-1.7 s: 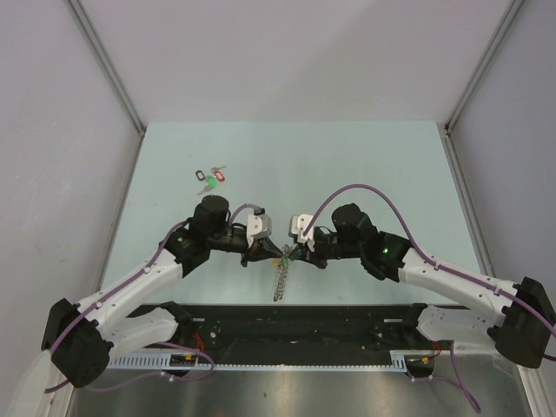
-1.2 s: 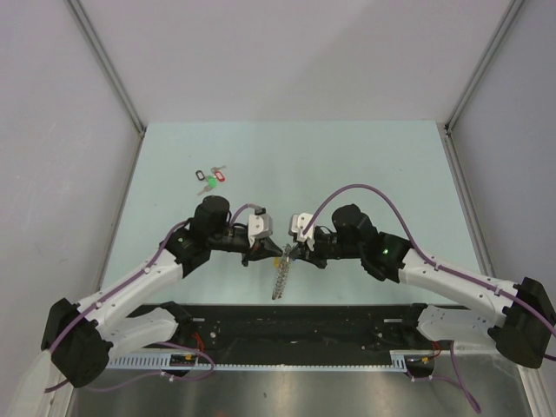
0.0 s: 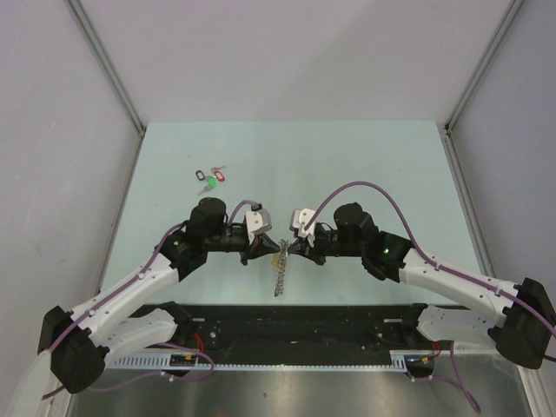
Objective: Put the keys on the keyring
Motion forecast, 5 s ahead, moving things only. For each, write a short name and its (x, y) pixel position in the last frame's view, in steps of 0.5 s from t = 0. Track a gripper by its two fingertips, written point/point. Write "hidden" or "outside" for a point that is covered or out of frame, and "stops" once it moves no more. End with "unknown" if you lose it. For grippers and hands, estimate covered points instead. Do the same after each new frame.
robot's left gripper: (279, 249)/(279, 249) (278, 249)/(278, 249) (280, 246)/(280, 246) (281, 241)/(281, 241) (281, 239)/(281, 239) (281, 238)/(281, 238) (281, 239)/(281, 239) (280, 233)/(283, 243) (281, 239)/(283, 253) (284, 250)/(284, 256) (286, 257)/(286, 257)
robot's right gripper: (288, 250)/(288, 250) (287, 250)/(287, 250) (285, 253)/(285, 252) (291, 248)/(294, 238) (292, 240)/(295, 230) (288, 242)/(290, 235) (286, 241)/(286, 237) (289, 243)/(289, 243) (290, 250)/(290, 250) (290, 255)/(290, 255) (289, 257)/(289, 257)

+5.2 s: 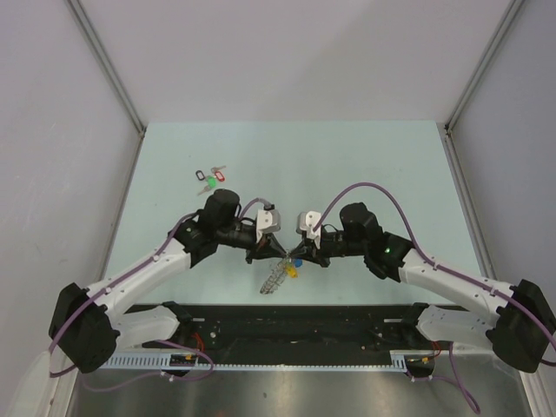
large metal keyring disc with tagged keys: (276, 275) (281, 269) (288, 273) (286, 280) (286, 282) (286, 282) (288, 281) (290, 280) (292, 278) (292, 274) (291, 270)
key with green tag: (290, 263) (279, 258) (283, 258) (288, 263) (289, 265) (288, 265) (288, 265) (288, 264) (288, 263) (283, 261) (287, 255)
robot's left gripper: (286, 254)/(286, 254) (282, 242)/(282, 242) (274, 231)/(279, 246) (282, 246)/(282, 256) (286, 255)/(286, 262) (288, 257)/(287, 265) (285, 261)/(285, 268) (289, 261)/(288, 263) (289, 256)/(289, 256) (286, 247)/(286, 247) (274, 221)/(281, 238)

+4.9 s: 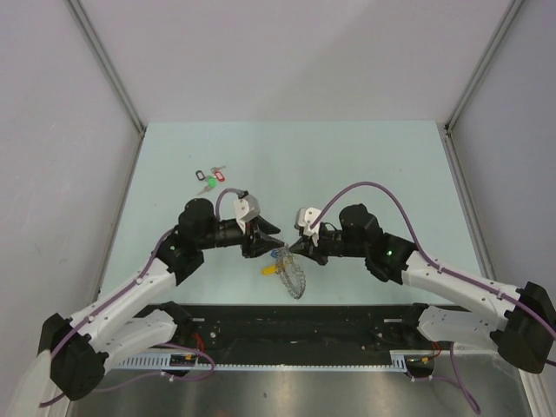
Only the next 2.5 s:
large metal keyring disc with tagged keys: (290, 273) (294, 252) (318, 187) (326, 193) stops
key with green tag: (283, 258) (307, 237) (330, 186) (339, 217) stops
robot's left gripper: (280, 231)/(284, 242) (227, 200)/(253, 218) (196, 206)/(227, 214) (170, 208)/(204, 210) (144, 217)/(177, 212) (141, 218)/(174, 213)
robot's right gripper: (290, 248)/(290, 248) (304, 221)/(304, 221) (331, 175)/(331, 175) (345, 212)/(357, 211) (382, 191)/(413, 195) (437, 216)/(473, 226)

